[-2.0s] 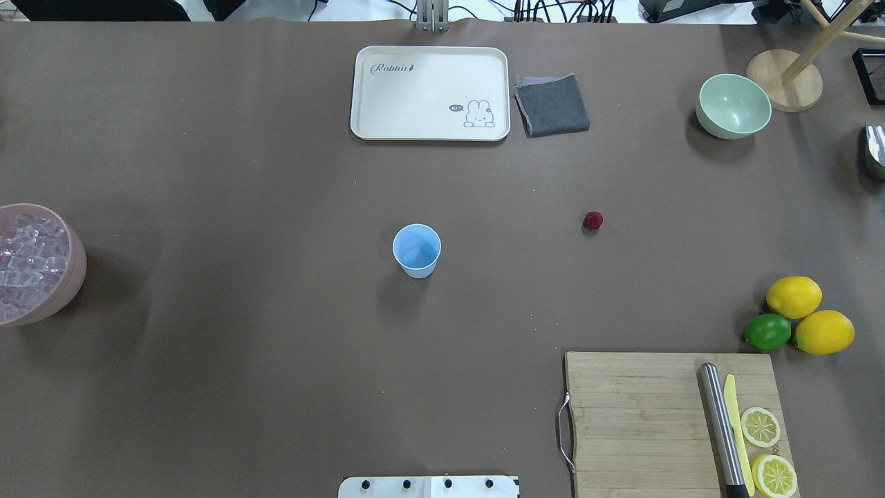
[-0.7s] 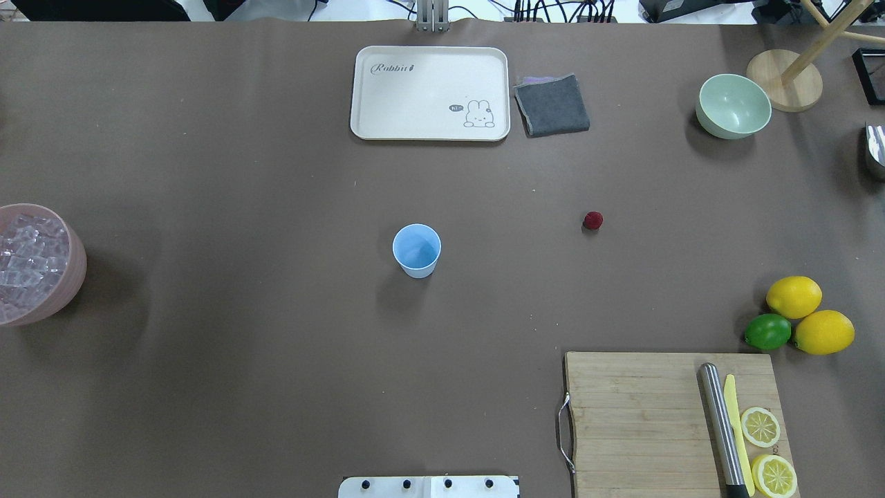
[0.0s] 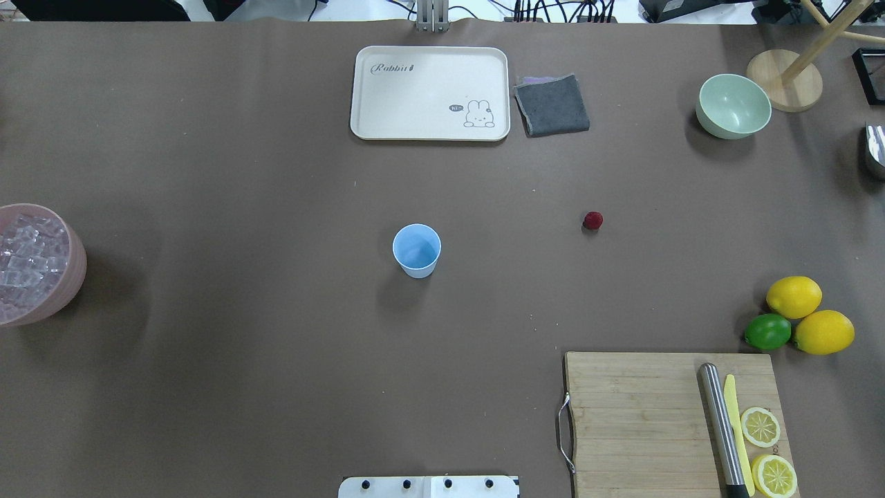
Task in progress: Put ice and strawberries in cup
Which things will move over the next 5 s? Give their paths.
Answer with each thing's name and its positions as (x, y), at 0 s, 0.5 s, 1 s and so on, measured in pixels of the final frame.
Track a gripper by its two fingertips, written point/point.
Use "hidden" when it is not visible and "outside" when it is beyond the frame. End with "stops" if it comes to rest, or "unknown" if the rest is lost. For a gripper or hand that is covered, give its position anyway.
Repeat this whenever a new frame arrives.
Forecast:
robot's left gripper: outside outside outside outside outside outside outside/(2, 264) outside/(6, 268) outside/(6, 270) outside outside/(1, 264)

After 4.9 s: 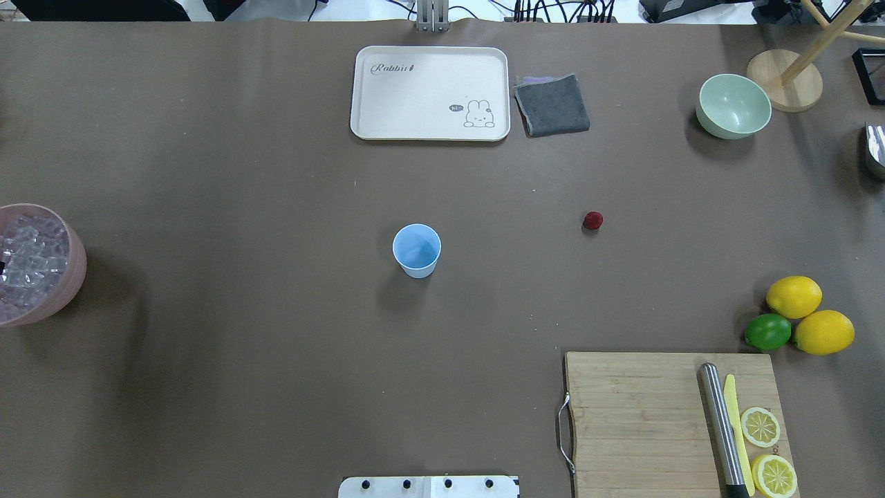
clear ice cube: (4, 271) (58, 234) (122, 199) (255, 194) (356, 216) (382, 232) (408, 247) (420, 255) stops
robot's left gripper: outside outside/(8, 240) (113, 191)/(125, 188) (260, 187)/(273, 184) (362, 217)/(375, 213) (397, 239)/(411, 236) (366, 233)/(411, 223) (238, 185)/(286, 190) (114, 167)/(161, 186) (19, 201)/(63, 223) outside/(23, 267)
robot's right gripper: outside outside outside outside (862, 180)/outside (848, 181)/outside (849, 184)/outside (850, 187)/outside (849, 187)/outside (848, 187)/outside (841, 189)/(884, 175)

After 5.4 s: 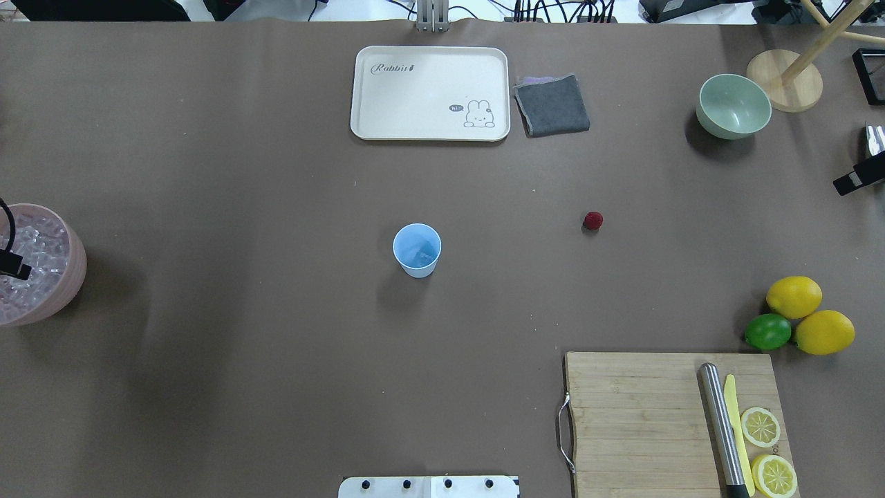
clear ice cube: (28, 302) (28, 302) (28, 302) (28, 302) (28, 302) (28, 302) (28, 303) (29, 308) (27, 307) (64, 252) (161, 216)
robot's left gripper: outside/(24, 272) outside/(28, 279) outside/(23, 298) outside/(26, 306) outside/(29, 310) (3, 314)/(36, 313) (14, 313)/(30, 313) (19, 313)/(33, 313) (14, 311)/(27, 310) (44, 257)/(57, 255) (137, 179)/(152, 176)
robot's right gripper: (838, 189)/(882, 174) (835, 188)/(879, 174) (834, 189)/(878, 175) (844, 195)/outside (853, 196)/outside (864, 196)/outside (871, 198)/outside (876, 199)/outside stops

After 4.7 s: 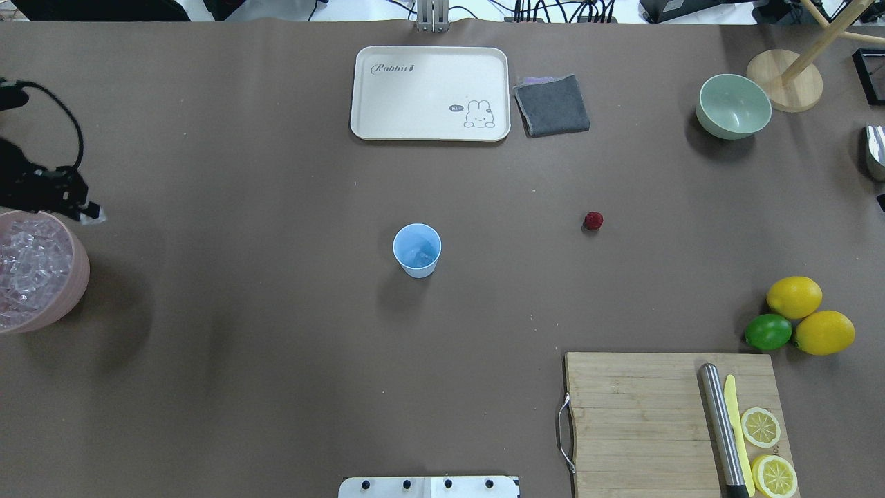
clear ice cube: (93, 216) (218, 217) (334, 219) (364, 233) (394, 246) (412, 255) stops
robot's left gripper: (80, 217)/(93, 215) (199, 177)/(213, 175) (335, 218)/(349, 215) (403, 234)/(418, 231) (400, 240)/(431, 234) (317, 218)/(371, 216) (202, 189)/(251, 208) (80, 180)/(126, 217) outside/(33, 250) outside outside
robot's right gripper: (881, 205)/outside (875, 193)/outside (851, 178)/outside (838, 177)/(884, 162) (838, 178)/outside (837, 176)/(884, 162) (832, 177)/(881, 164) (823, 183)/(870, 169) (814, 191)/(860, 176) (808, 197)/(853, 181) (808, 200)/(853, 183)

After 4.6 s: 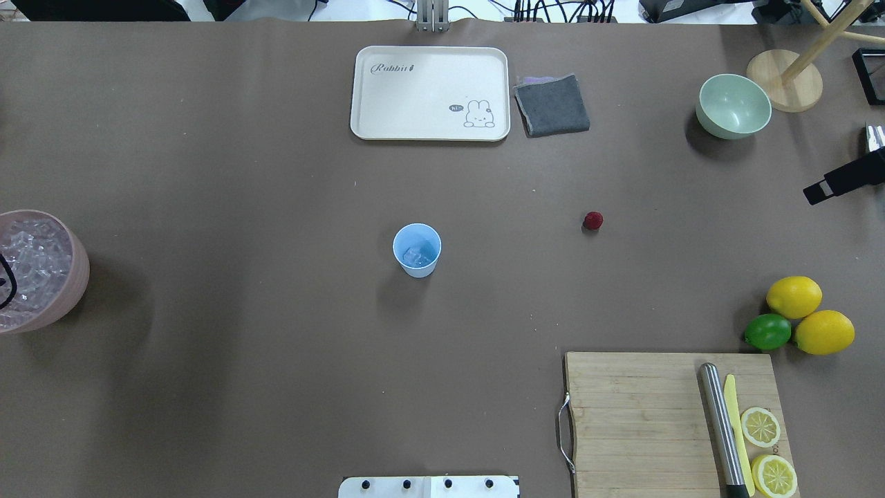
robot's left gripper: outside outside outside/(2, 299) outside/(2, 307) outside outside outside outside outside/(11, 251) (154, 201)/(169, 206) (308, 241)/(324, 243)
robot's right gripper: (808, 198)/(853, 181) (808, 200)/(853, 183) (807, 201)/(852, 184) (807, 202)/(852, 185) (805, 203)/(850, 186) (804, 204)/(848, 186) (793, 208)/(839, 192) (789, 209)/(835, 193) (790, 209)/(836, 193) (793, 205)/(841, 189) (797, 198)/(848, 182)

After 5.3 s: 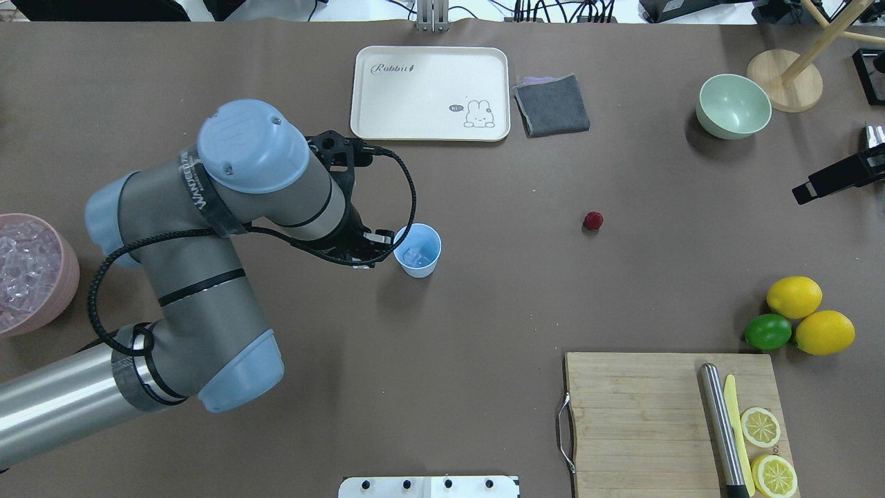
clear ice cube: (362, 264) (394, 260) (415, 260) stops
robot's left gripper: (355, 258)/(371, 260) (394, 252)/(409, 253) (403, 257)/(419, 259) (412, 249)/(428, 250) (403, 241)/(436, 245) (346, 211)/(395, 216) (257, 194)/(309, 201) (239, 195)/(291, 202) stops
robot's right gripper: (797, 197)/(847, 180) (795, 197)/(846, 180) (795, 197)/(845, 181) (795, 198)/(845, 181) (790, 199)/(840, 182) (719, 200)/(771, 186) (636, 208)/(684, 195) (592, 219)/(637, 207) (579, 217)/(621, 205) (578, 221)/(615, 210) (586, 221)/(605, 215)

